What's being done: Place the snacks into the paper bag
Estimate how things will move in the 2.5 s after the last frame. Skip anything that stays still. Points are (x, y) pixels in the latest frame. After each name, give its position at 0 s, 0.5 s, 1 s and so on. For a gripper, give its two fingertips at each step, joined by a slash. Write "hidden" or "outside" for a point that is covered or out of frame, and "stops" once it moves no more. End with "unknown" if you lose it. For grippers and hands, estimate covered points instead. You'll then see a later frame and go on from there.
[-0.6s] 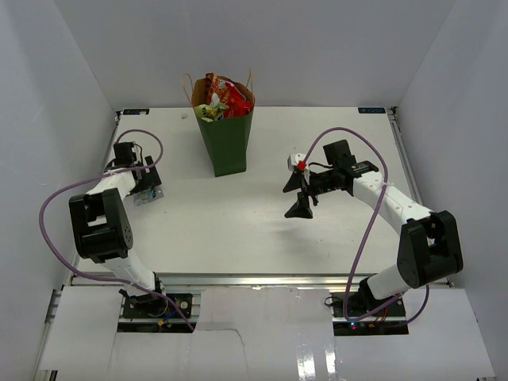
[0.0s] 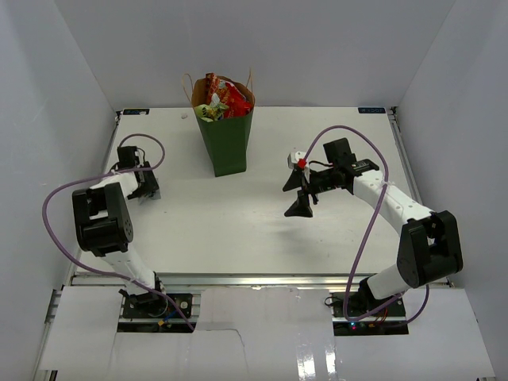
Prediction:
silver and blue snack packet: (148, 195) (159, 173) (213, 101) (228, 91) (233, 116) (233, 116)
robot's left gripper: (137, 195)/(152, 189) (157, 175)/(161, 173) (212, 96)/(216, 96) (219, 91)/(230, 89) (216, 78)/(238, 76) (180, 162)/(205, 168)
robot's right gripper: (284, 214)/(282, 191) (284, 213)/(282, 190) (284, 213)/(282, 190) (286, 216)/(285, 192) (288, 206)/(290, 184) (301, 168)/(320, 150)

